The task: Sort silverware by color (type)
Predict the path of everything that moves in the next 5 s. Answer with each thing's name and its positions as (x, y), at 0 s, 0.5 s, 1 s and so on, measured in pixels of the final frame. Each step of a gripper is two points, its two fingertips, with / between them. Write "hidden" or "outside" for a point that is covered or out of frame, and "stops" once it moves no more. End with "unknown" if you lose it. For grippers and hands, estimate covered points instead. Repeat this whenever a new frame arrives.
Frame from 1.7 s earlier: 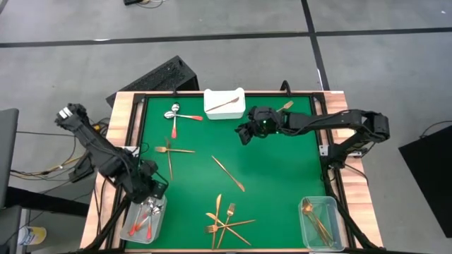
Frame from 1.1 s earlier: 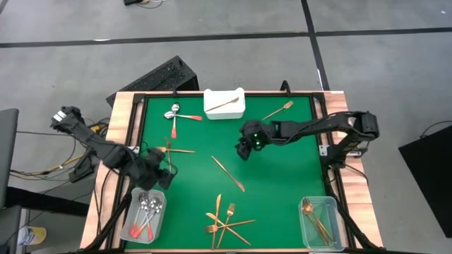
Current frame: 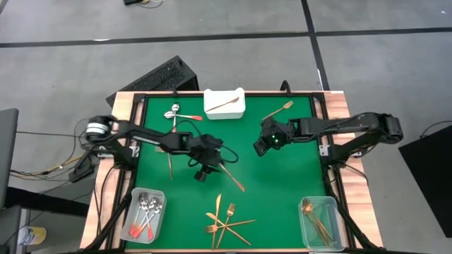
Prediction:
gold knife: (229, 174) (229, 174) (231, 163) (227, 124) (221, 101) (221, 96) (222, 103) stops
robot's left gripper: (224, 165)/(221, 171) (226, 170)/(224, 173) (224, 166)/(224, 166) (221, 120)/(221, 120) (213, 103)/(213, 103) (216, 94)/(217, 96) (214, 102)/(215, 107) (206, 88)/(207, 93) (201, 91)/(201, 96) (199, 91)/(200, 97) (195, 93)/(196, 98)
robot's right gripper: (256, 143)/(261, 140) (256, 150)/(262, 147) (257, 149)/(262, 146) (256, 147)/(261, 145) (255, 145)/(260, 143) (255, 144)/(260, 143) (254, 143)/(261, 141) (249, 106)/(256, 103) (259, 92)/(266, 92) (270, 104)/(274, 106) (278, 108)/(283, 111)

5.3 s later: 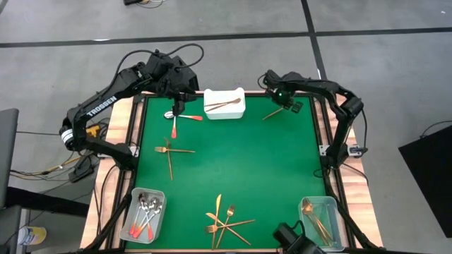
gold fork: (279, 110) (279, 110) (276, 112) (273, 114) (280, 131) (291, 160) (311, 208) (315, 218) (316, 221) stops
robot's left gripper: (195, 93)/(196, 98) (195, 93)/(196, 98) (194, 95)/(195, 100) (194, 95)/(195, 100) (195, 96)/(197, 101) (212, 101)/(214, 106) (216, 118)/(219, 123) (213, 132)/(216, 137) (209, 144)/(212, 150) (192, 146)/(195, 152) (172, 149)/(174, 156)
robot's right gripper: (279, 105)/(284, 108) (278, 107)/(282, 109) (273, 116)/(278, 119) (271, 115)/(272, 115) (278, 119)/(278, 119) (292, 163)/(293, 163) (324, 215)/(324, 214) (319, 221)/(326, 215) (272, 210)/(275, 199) (244, 213)/(245, 201) (237, 228)/(238, 217)

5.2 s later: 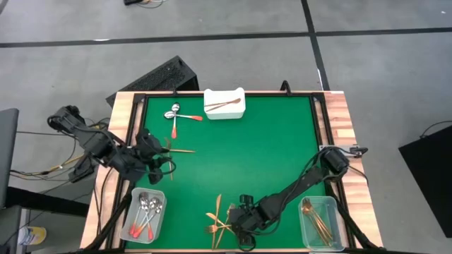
gold fork: (229, 225) (229, 219) (232, 211) (228, 166) (220, 162) (215, 164) (215, 174) (218, 169) (236, 174) (274, 194) (312, 214)
robot's left gripper: (170, 151)/(172, 157) (172, 163)/(175, 168) (176, 162)/(178, 168) (195, 160)/(197, 166) (221, 161)/(222, 170) (221, 163)/(221, 163) (218, 173)/(218, 173) (219, 174)/(219, 174) (212, 160)/(212, 167) (204, 159)/(206, 167) (205, 157)/(206, 165)
robot's right gripper: (237, 228)/(238, 218) (239, 222)/(239, 219) (241, 216)/(241, 215) (233, 178)/(233, 178) (223, 171)/(223, 170) (222, 172)/(224, 169) (215, 171)/(221, 160) (210, 168)/(212, 164) (243, 160)/(244, 159) (301, 192)/(301, 192) (313, 208)/(315, 207)

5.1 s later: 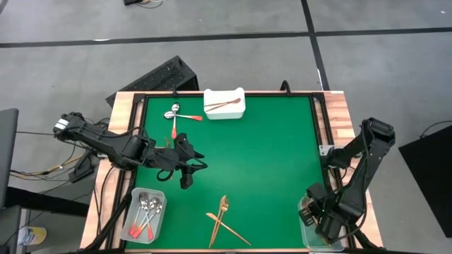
gold fork: (220, 222) (220, 222) (220, 222) (220, 216) (220, 212) (219, 211) (217, 210) stops
robot's left gripper: (205, 157)/(206, 165) (201, 164)/(203, 172) (195, 170)/(197, 178) stops
robot's right gripper: (312, 207)/(316, 205) (270, 199)/(277, 195) (230, 199)/(236, 195) (224, 209)/(229, 204) (224, 205)/(230, 199) (233, 194)/(239, 189) (231, 204)/(235, 200) (230, 202)/(233, 199) (229, 197)/(236, 191) stops

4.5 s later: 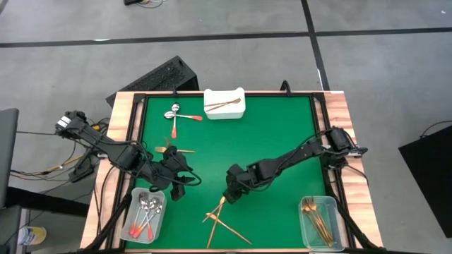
gold fork: (216, 208) (215, 210) (208, 217) (205, 219) (204, 219) (204, 219) (203, 219) (204, 212) (212, 181) (220, 167) (227, 164)
robot's left gripper: (193, 171)/(195, 178) (194, 168)/(196, 175) (194, 167)/(197, 174) (194, 167)/(197, 174) (193, 180)/(194, 188) (201, 204)/(202, 209) (208, 214)/(209, 219) (206, 213)/(206, 213) (213, 180)/(213, 180) (223, 162)/(223, 162) (223, 161)/(223, 162)
robot's right gripper: (229, 194)/(235, 189) (228, 196)/(234, 191) (229, 199)/(230, 198) (220, 206)/(224, 202) (218, 204)/(223, 200) (212, 186)/(217, 183) (224, 165)/(230, 162) (223, 169)/(229, 167) (236, 167)/(242, 165) (221, 159)/(228, 156) (223, 155)/(223, 155)

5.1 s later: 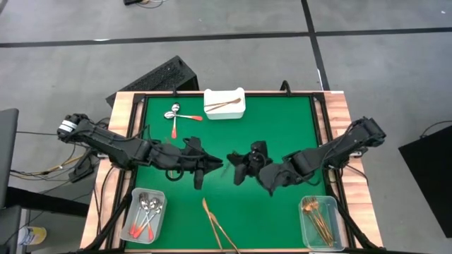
gold fork: (229, 164) (295, 200) (315, 217) (315, 219) stops
silver spoon with red handle: (183, 116) (183, 116) (183, 116) (183, 116) (183, 116) (183, 116) (183, 116) (184, 116) (187, 115) (190, 114) (193, 113)
robot's left gripper: (222, 161)/(223, 163) (214, 160)/(216, 166) (214, 158)/(216, 164) (214, 160)/(216, 165) (198, 136)/(200, 140) (181, 117)/(183, 119) (179, 118)/(182, 121) (182, 117)/(184, 120) (183, 117)/(184, 120) (182, 118)/(182, 118) (194, 118)/(194, 118)
robot's right gripper: (227, 156)/(227, 155) (286, 196)/(286, 196) (314, 211)/(315, 211) (310, 211)/(317, 208) (267, 183)/(273, 178) (243, 154)/(247, 147) (216, 128)/(219, 123) (228, 111)/(232, 108) (231, 104)/(236, 101) (228, 105)/(233, 102) (224, 119)/(227, 113)

